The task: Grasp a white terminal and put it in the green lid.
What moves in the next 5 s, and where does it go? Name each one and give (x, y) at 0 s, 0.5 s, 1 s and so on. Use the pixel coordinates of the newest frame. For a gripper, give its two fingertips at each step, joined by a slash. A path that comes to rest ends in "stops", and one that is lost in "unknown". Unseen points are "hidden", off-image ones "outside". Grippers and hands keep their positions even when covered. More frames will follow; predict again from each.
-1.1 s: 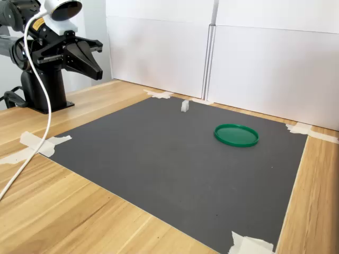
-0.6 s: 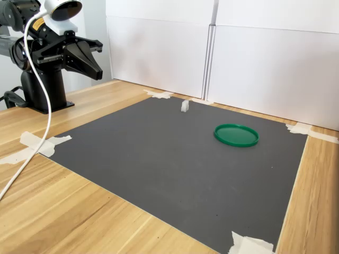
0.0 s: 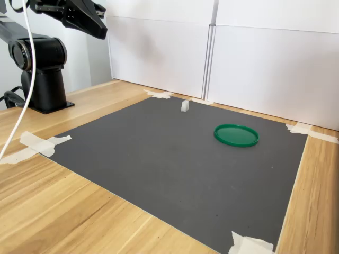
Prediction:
black robot gripper: (105, 34)/(102, 35) (144, 41)/(143, 42) (176, 45)/(179, 46) (178, 54)/(181, 55) (168, 63)/(174, 64) (170, 69)/(184, 73) (175, 78)/(193, 84) (174, 95)/(191, 102) (176, 100)/(189, 105) (178, 105)/(187, 109) (185, 102)/(192, 105)

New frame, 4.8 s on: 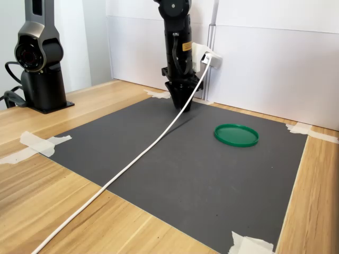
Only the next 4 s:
white terminal: (183, 105) hidden hidden (231, 118) (233, 126) (234, 129) stops
black robot gripper: (179, 108)/(186, 111) (195, 94)/(201, 95) (221, 87)/(227, 88) (230, 107)/(235, 109) (226, 126)/(235, 130) (242, 84)/(257, 84) (213, 20)/(219, 21) outside outside

